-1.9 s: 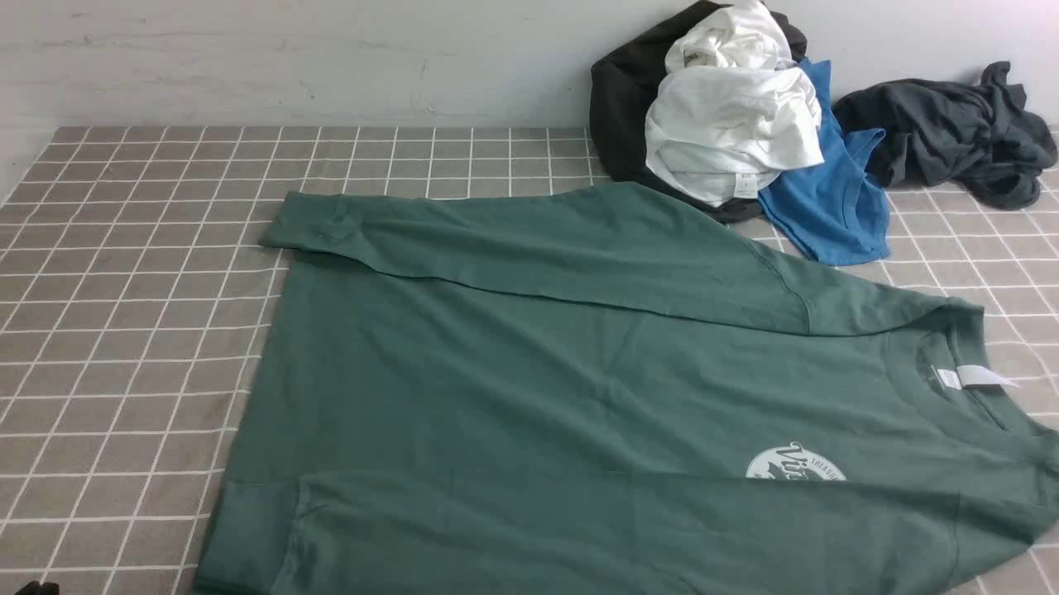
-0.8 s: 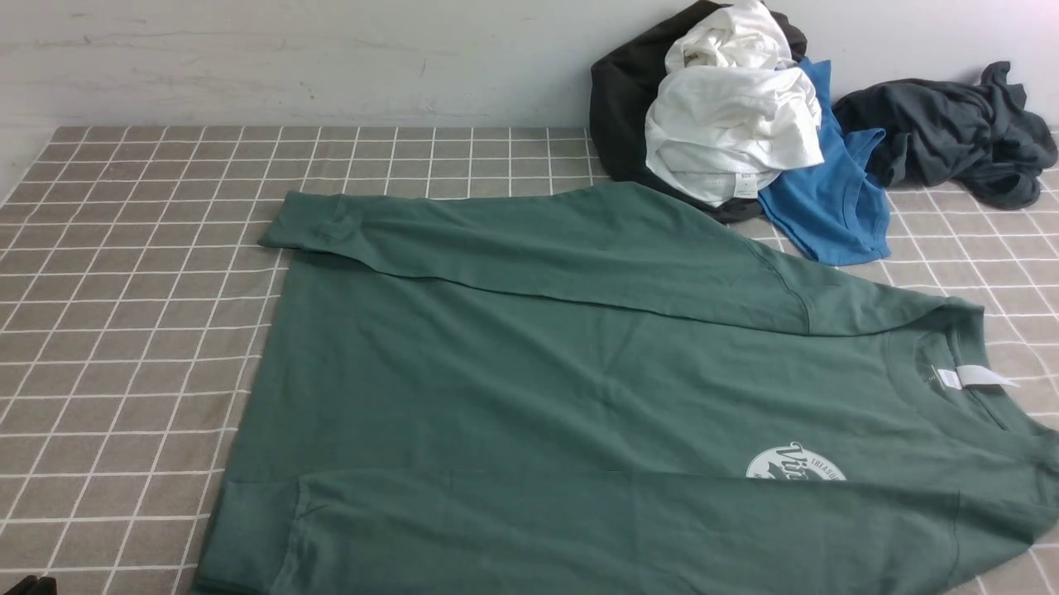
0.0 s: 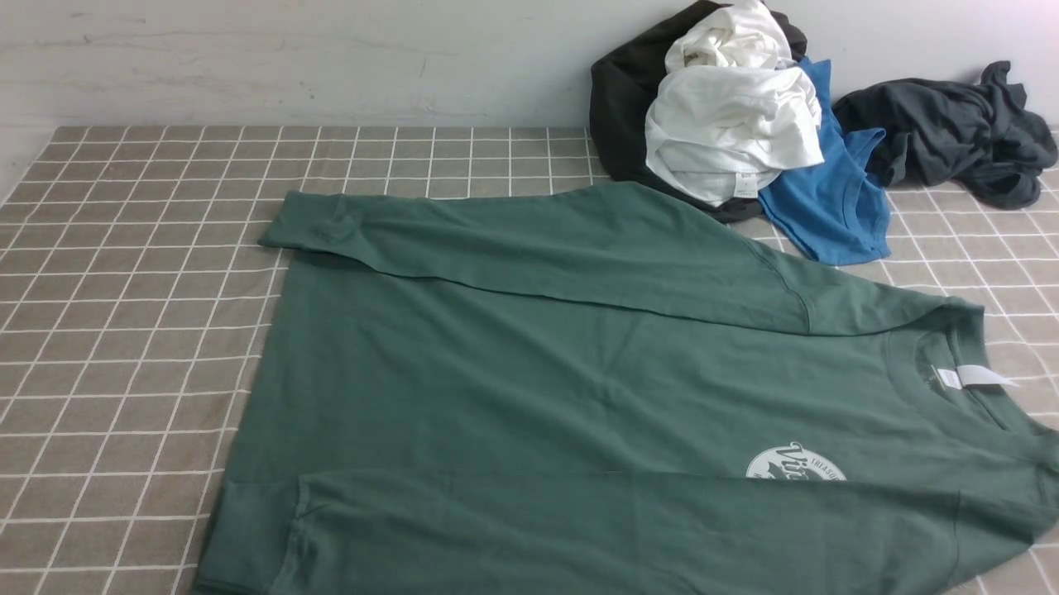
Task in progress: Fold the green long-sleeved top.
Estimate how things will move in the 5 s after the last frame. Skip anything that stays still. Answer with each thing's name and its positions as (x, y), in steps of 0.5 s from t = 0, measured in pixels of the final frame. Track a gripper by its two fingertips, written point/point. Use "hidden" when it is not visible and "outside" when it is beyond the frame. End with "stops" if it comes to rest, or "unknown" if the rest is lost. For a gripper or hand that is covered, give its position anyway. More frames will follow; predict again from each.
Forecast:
robot's left gripper: outside outside (192, 531)/(215, 531) (226, 539)/(248, 538) (237, 495)/(240, 495) (223, 517)/(253, 518) (219, 494)/(257, 495) (226, 527)/(257, 527) (275, 427)/(275, 427) (257, 267)/(257, 267) (253, 252)/(293, 258)
robot's right gripper: outside outside (904, 438)/(905, 437) (816, 427)/(816, 427) stops

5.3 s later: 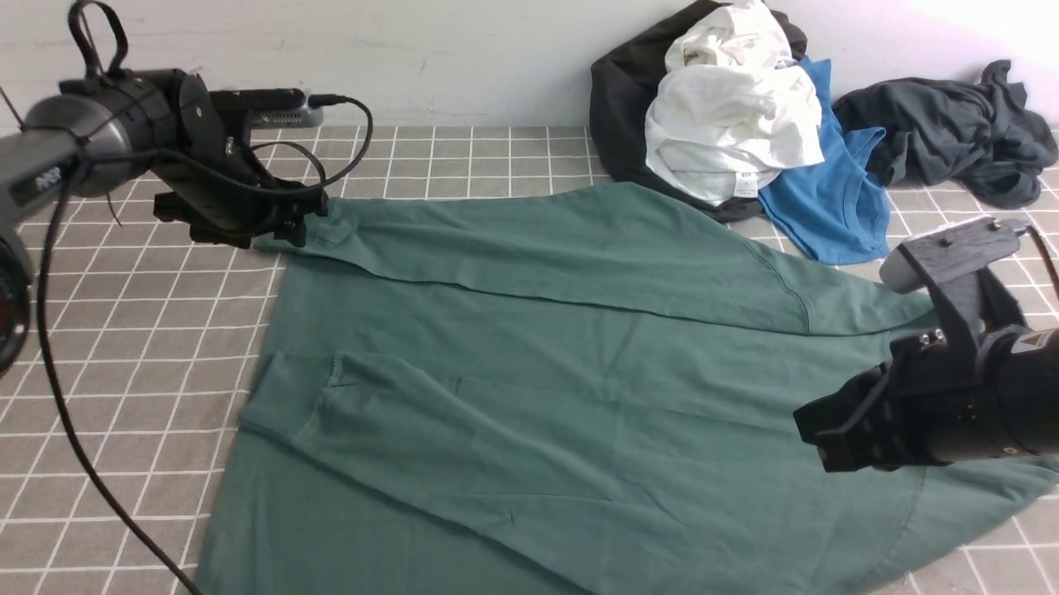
robot's left gripper: (263, 239)/(308, 237) (265, 238)/(291, 228) (262, 186)/(262, 186) (205, 237)/(205, 237) (228, 340)/(228, 340) (230, 340)/(230, 340) (219, 356)/(231, 358) (225, 348)/(264, 353) (233, 356)/(271, 360) (280, 279)/(302, 285) outside
robot's right gripper: (807, 424)/(807, 424) (798, 440)/(798, 440) (798, 447)/(798, 446) (811, 453)/(811, 452) (795, 291)/(835, 275) (798, 333)/(812, 327) (862, 306)/(864, 305) (812, 246)/(836, 238) (684, 273)/(684, 273) (752, 145)/(759, 142) outside

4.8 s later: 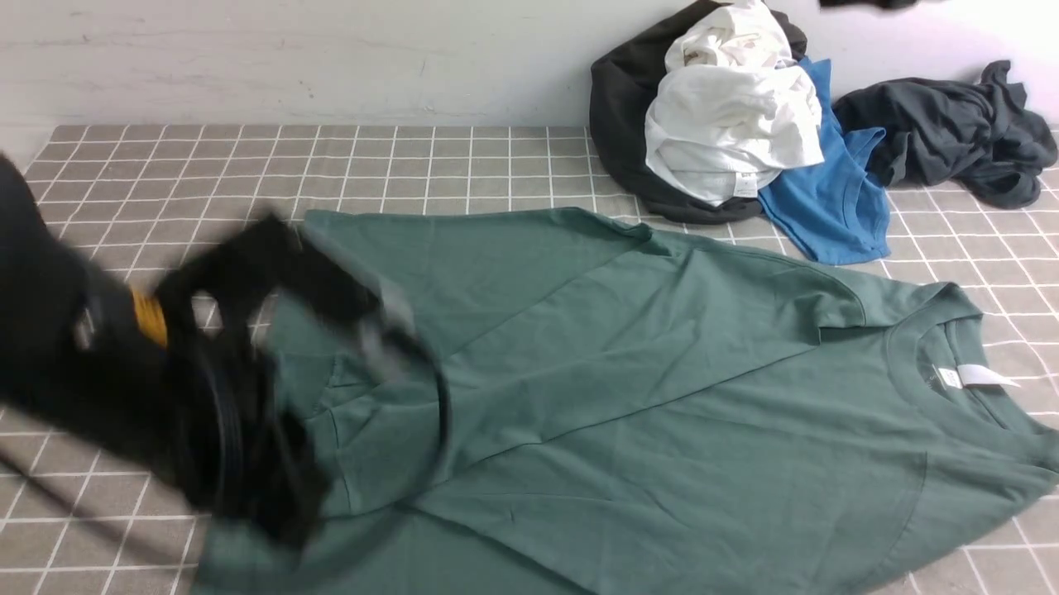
green long-sleeved top: (592, 418) (592, 418) (592, 418) (592, 418) (589, 417) (577, 413) (566, 410) (566, 410) (571, 401) (584, 373) (596, 338)
robot's left gripper: (307, 477)/(322, 493) outside outside outside (154, 593)/outside (165, 592)/(168, 593) (177, 581)/outside outside outside (138, 350)/(142, 352) (251, 248)/(254, 249)
robot's right gripper: outside (781, 169)/(788, 164) (747, 226)/(753, 218) (836, 312)/(842, 300) (933, 574)/(945, 513) (914, 582)/(912, 526) (876, 466)/(877, 464) (875, 470)/(876, 468) (891, 473)/(892, 471) (911, 354)/(912, 351) (824, 249)/(825, 248)

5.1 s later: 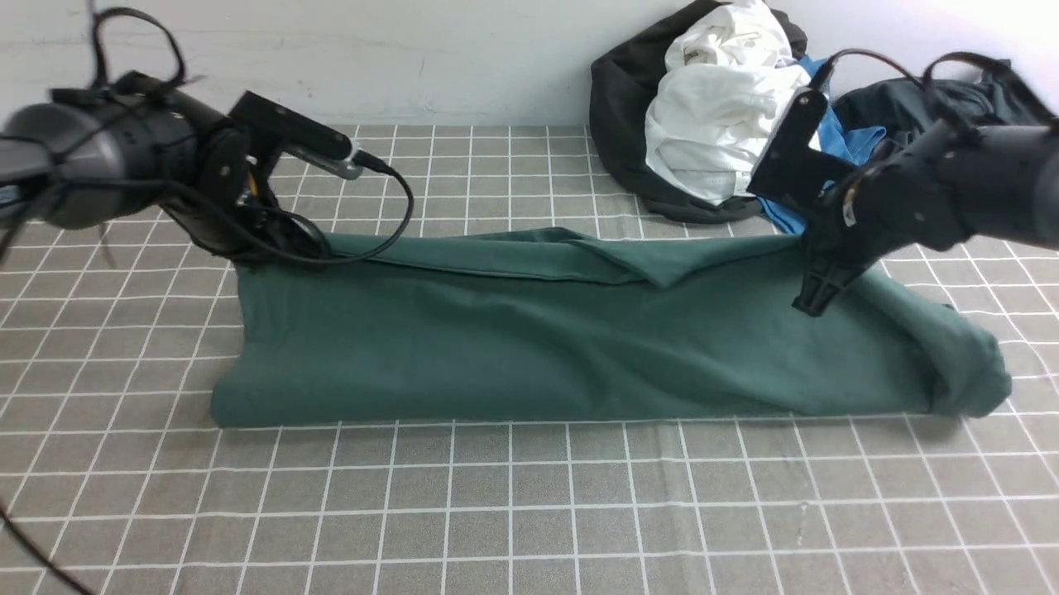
green long-sleeved top: (597, 334) (596, 331) (596, 331) (593, 329) (591, 328) (587, 327) (602, 327) (682, 326) (632, 328) (596, 336) (594, 336)
robot's left gripper: (264, 251)/(267, 253) (257, 154)/(295, 167) (259, 119)/(259, 119) (130, 298)/(130, 298) (149, 394)/(149, 394) (156, 390)/(156, 390) (163, 388)/(163, 388) (163, 379)/(163, 379) (166, 379)/(166, 379) (167, 379)/(167, 379) (199, 370)/(199, 370)
robot's right gripper: (815, 248)/(816, 245) (813, 221)/(840, 203) (636, 300)/(636, 300) (727, 198)/(727, 198) (991, 367)/(991, 367) (995, 317)/(1020, 320) (915, 360)/(935, 363) outside (560, 212)/(565, 211) (438, 226)/(473, 214) (450, 336)/(454, 335)

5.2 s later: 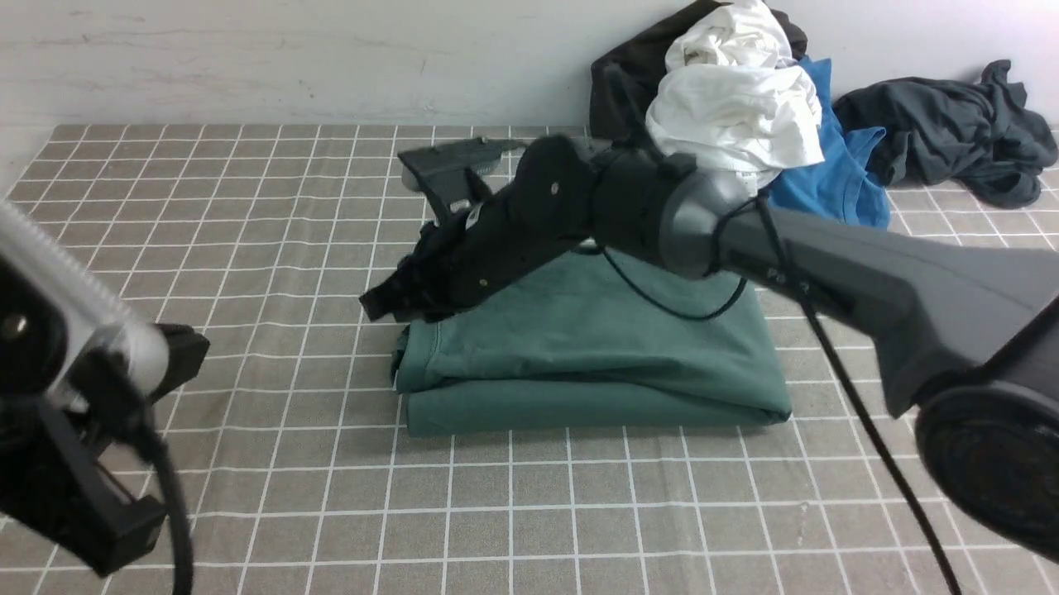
robot's left gripper: (194, 353)/(194, 353) (90, 437)/(90, 437) (119, 497)/(119, 497) (120, 498)/(120, 498) (130, 511)/(130, 511) stops
robot's right gripper: (393, 310)/(394, 310) outside (887, 253)/(887, 253) (945, 558)/(945, 558) outside outside outside outside outside stops

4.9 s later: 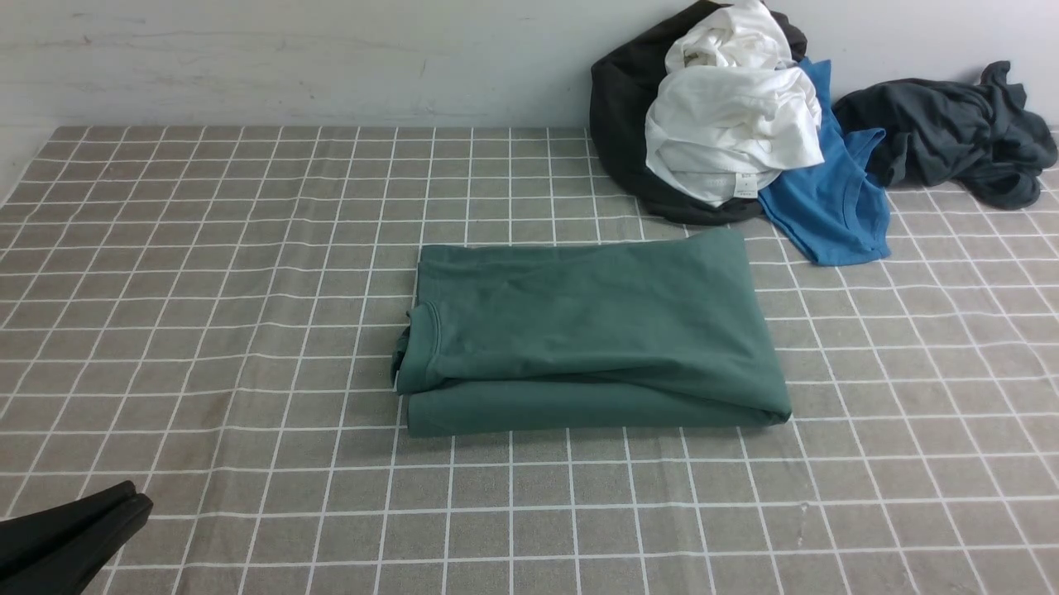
robot's left gripper: (131, 513)/(131, 513) (131, 514)/(131, 514) (32, 518)/(32, 518) outside outside stops

